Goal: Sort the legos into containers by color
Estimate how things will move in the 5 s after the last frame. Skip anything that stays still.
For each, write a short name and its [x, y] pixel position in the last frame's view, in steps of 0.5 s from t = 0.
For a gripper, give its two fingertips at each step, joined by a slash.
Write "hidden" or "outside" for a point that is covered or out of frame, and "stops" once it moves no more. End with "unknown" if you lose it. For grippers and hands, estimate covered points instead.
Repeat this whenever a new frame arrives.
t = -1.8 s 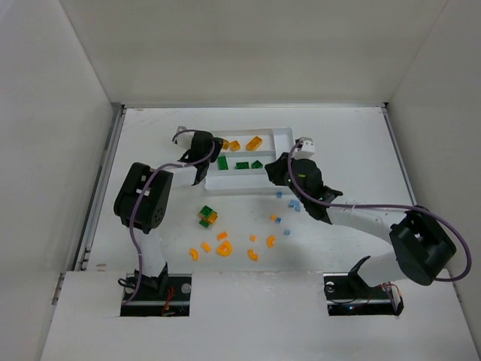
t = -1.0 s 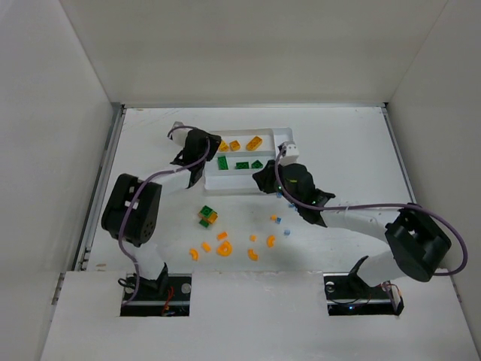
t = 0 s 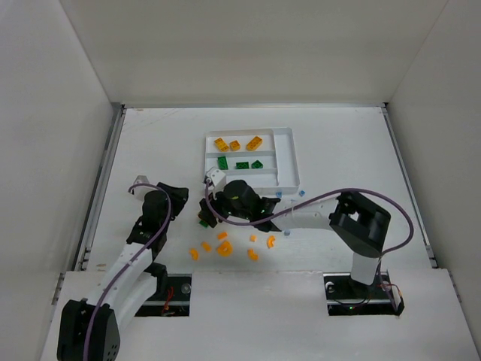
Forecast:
long green brick: [206, 220] [205, 220] [219, 205] [236, 187] [235, 184] [235, 181] [230, 173] [224, 161] [225, 164] stops
rounded yellow brick with orange print: [209, 217] [207, 216] [220, 200] [240, 184] [245, 179] [250, 175] [254, 172] [254, 171] [252, 172] stops
square green brick: hidden hidden [223, 195] [245, 178] [251, 174] [256, 169] [261, 166] [261, 166] [259, 167] stops
robot's left gripper: [181, 195]/[185, 189] [181, 198]/[186, 191] [188, 196]/[193, 191] [221, 190]/[229, 187] [228, 186]/[235, 183] [231, 183]/[234, 182] [218, 175]/[222, 173] [218, 159]/[221, 157] [216, 163]/[223, 157] [228, 172]/[236, 164] [240, 174]/[246, 167]
robot's right gripper: [199, 215]/[210, 203] [205, 216]/[210, 210] [221, 199]/[227, 195] [242, 181]/[248, 180] [243, 178]/[249, 177] [244, 177]/[250, 176] [257, 169]/[262, 169] [257, 169]/[262, 170] [256, 170]/[261, 170] [251, 171]/[254, 173] [253, 169]/[255, 171]

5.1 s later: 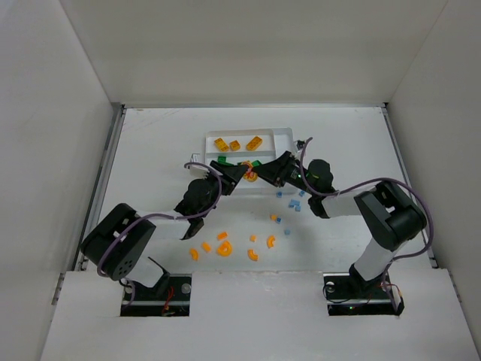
rounded yellow brick with orange print: [249, 171] [249, 171] [248, 170] [247, 175] [246, 175] [245, 175] [234, 174] [214, 176] [212, 181] [214, 186] [219, 181]
square green brick: [256, 167] [256, 167] [256, 166] [256, 169] [256, 170] [256, 170] [256, 169] [257, 164] [253, 152] hidden [269, 163]
robot's left gripper: [242, 172]/[247, 165] [245, 166]/[248, 161] [243, 166]/[245, 162] [241, 171]/[244, 167] [241, 171]/[243, 166] [243, 174]/[246, 168] [242, 173]/[245, 169] [206, 176]/[208, 172] [209, 180]/[212, 176] [211, 185]/[215, 182] [215, 179]/[219, 175]
robot's right gripper: [253, 169]/[254, 172] [253, 168]/[253, 172] [253, 167]/[254, 173] [253, 167]/[254, 171] [253, 168]/[254, 171] [253, 168]/[254, 171] [254, 168]/[254, 171] [259, 167]/[260, 170] [253, 150]/[259, 151] [263, 162]/[273, 162] [275, 166]/[285, 167]

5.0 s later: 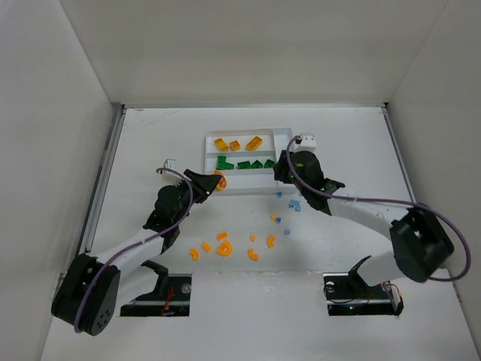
rounded yellow brick with orange print: [219, 180] [223, 150] [225, 140] stops
robot's left gripper: [215, 179]/[219, 175] [227, 145]/[233, 140] [223, 143]/[229, 137] [210, 152]/[218, 146] [201, 209]/[205, 208] [199, 254]/[206, 252] [194, 265]/[205, 262] [194, 264]/[205, 259] [197, 261]/[202, 258] [193, 255]/[196, 252] [190, 249]/[200, 242]
robot's right gripper: [275, 166]/[285, 167] [279, 174]/[287, 175] [275, 173]/[285, 174] [274, 176]/[280, 176] [266, 177]/[271, 177] stops

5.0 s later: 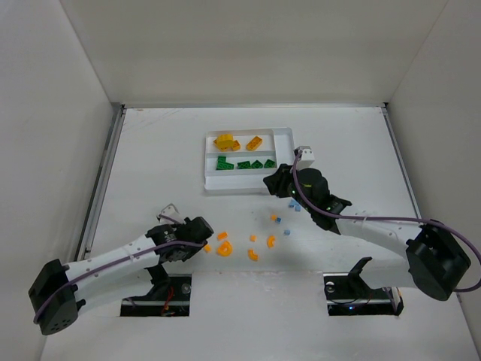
small orange rectangular brick: [205, 247] hidden hidden hidden hidden hidden [220, 179] stops
robot's left gripper: [191, 249]/[201, 242] [196, 248]/[206, 241] [202, 243]/[208, 240] [202, 216]/[206, 213] [207, 172]/[211, 168] [213, 173]/[219, 169] [200, 166]/[209, 157] [155, 162]/[165, 150] [154, 170]/[165, 158] stops
robot's right gripper: [264, 178]/[271, 178] [264, 179]/[270, 178] [264, 178]/[271, 178] [264, 177]/[271, 177] [264, 178]/[271, 178] [263, 181]/[270, 180] [232, 198]/[236, 197] [187, 254]/[199, 245] [183, 250]/[196, 241] [187, 253]/[191, 249] [187, 251]/[197, 243]

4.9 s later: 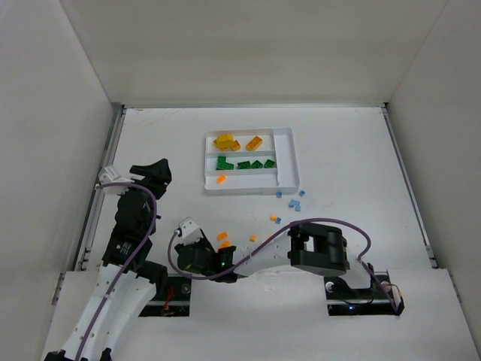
robot's left gripper: [154, 172]/[164, 159] [156, 172]/[166, 159] [158, 174]/[168, 161] [168, 178]/[176, 168] [202, 215]/[213, 211] [215, 234]/[230, 235] [215, 234]/[228, 235] [217, 228]/[226, 228] [210, 204]/[219, 202] [212, 183]/[221, 181] [216, 175]/[224, 173]
robot's right gripper: [187, 252]/[196, 244] [184, 250]/[194, 243] [187, 245]/[192, 242] [222, 206]/[227, 204] [238, 174]/[243, 173] [235, 173]/[245, 171] [249, 190]/[259, 189] [266, 205]/[273, 205] [268, 213]/[279, 212] [268, 215]/[275, 215] [269, 214]/[273, 214]

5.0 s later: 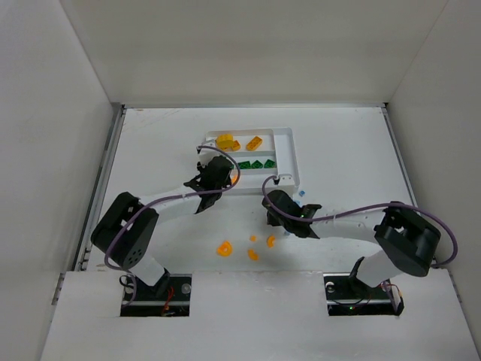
orange D-shaped arch piece: [224, 248] [224, 248] [224, 248] [224, 248] hidden hidden hidden hidden hidden hidden [229, 185]
robot's left gripper: [216, 175]/[225, 173] [218, 175]/[229, 173] [216, 183]/[229, 181] [219, 230]/[237, 234] [218, 243]/[232, 248] [221, 243]/[231, 246] [222, 231]/[228, 232] [224, 240]/[231, 242] [227, 243]/[233, 245] [225, 222]/[230, 222] [225, 176]/[229, 175]
robot's right gripper: [269, 213]/[272, 213] [268, 198]/[271, 198] [260, 171]/[264, 171] [255, 173]/[267, 173] [252, 180]/[264, 179] [252, 185]/[263, 184] [256, 184]/[268, 183] [262, 187]/[273, 187] [262, 187]/[273, 187] [264, 187]/[273, 187] [268, 206]/[274, 205]

